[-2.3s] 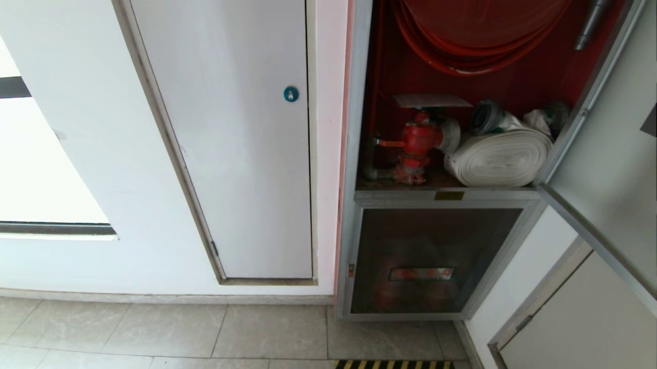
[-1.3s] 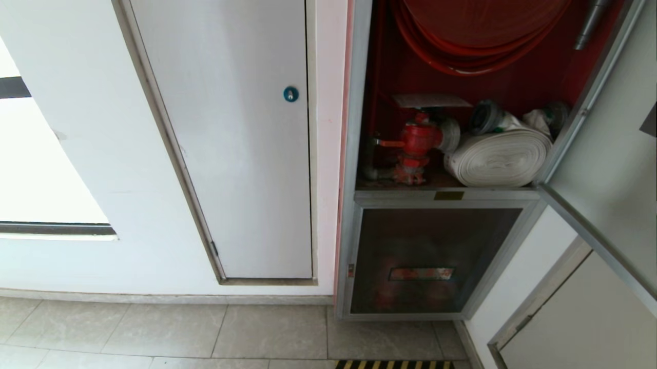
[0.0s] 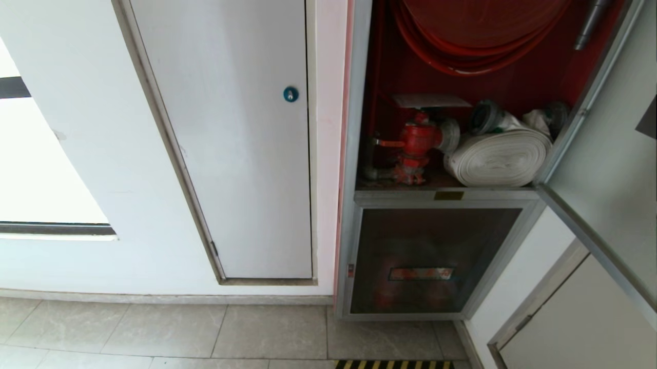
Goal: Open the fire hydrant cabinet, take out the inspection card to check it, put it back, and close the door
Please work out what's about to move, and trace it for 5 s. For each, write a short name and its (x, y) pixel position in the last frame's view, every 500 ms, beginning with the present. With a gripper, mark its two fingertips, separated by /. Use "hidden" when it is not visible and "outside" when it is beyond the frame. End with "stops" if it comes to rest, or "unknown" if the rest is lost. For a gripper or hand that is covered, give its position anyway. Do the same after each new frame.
metal-framed frosted glass cabinet door: (612, 159) (611, 160) (611, 162) (610, 164) (610, 167) (610, 171) (610, 176) (611, 182) (610, 187) stops

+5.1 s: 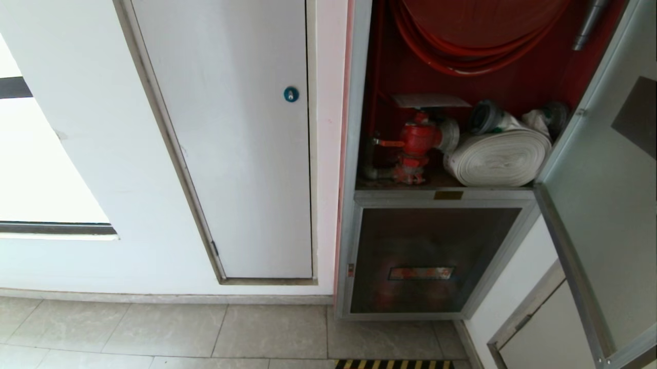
metal-framed frosted glass cabinet door: (610, 189) (610, 189) (610, 189) (610, 189) (608, 186) (604, 179) (593, 164) (572, 145) (530, 124) (499, 106) (492, 101)
black robot gripper: outside outside outside outside outside outside outside (602, 167)/(603, 165) (529, 132)/(531, 130) (488, 115)/(489, 113) (471, 111)/(472, 109)

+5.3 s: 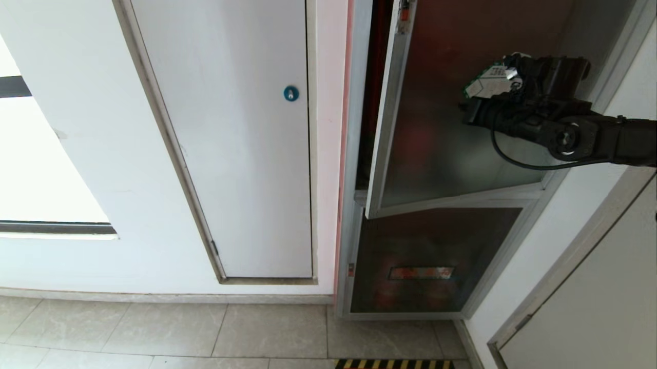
black robot gripper: (459, 108)/(460, 106) (452, 116)/(453, 114) (461, 126)/(462, 124) (511, 166)/(512, 164) (602, 225)/(604, 222) outside outside outside outside outside outside

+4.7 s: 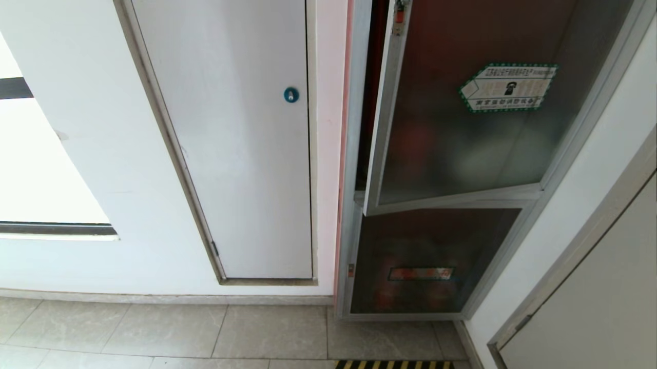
metal-framed frosted glass cabinet door: (486, 97) (488, 100) (510, 112) (532, 127) (550, 157) (559, 174) stops

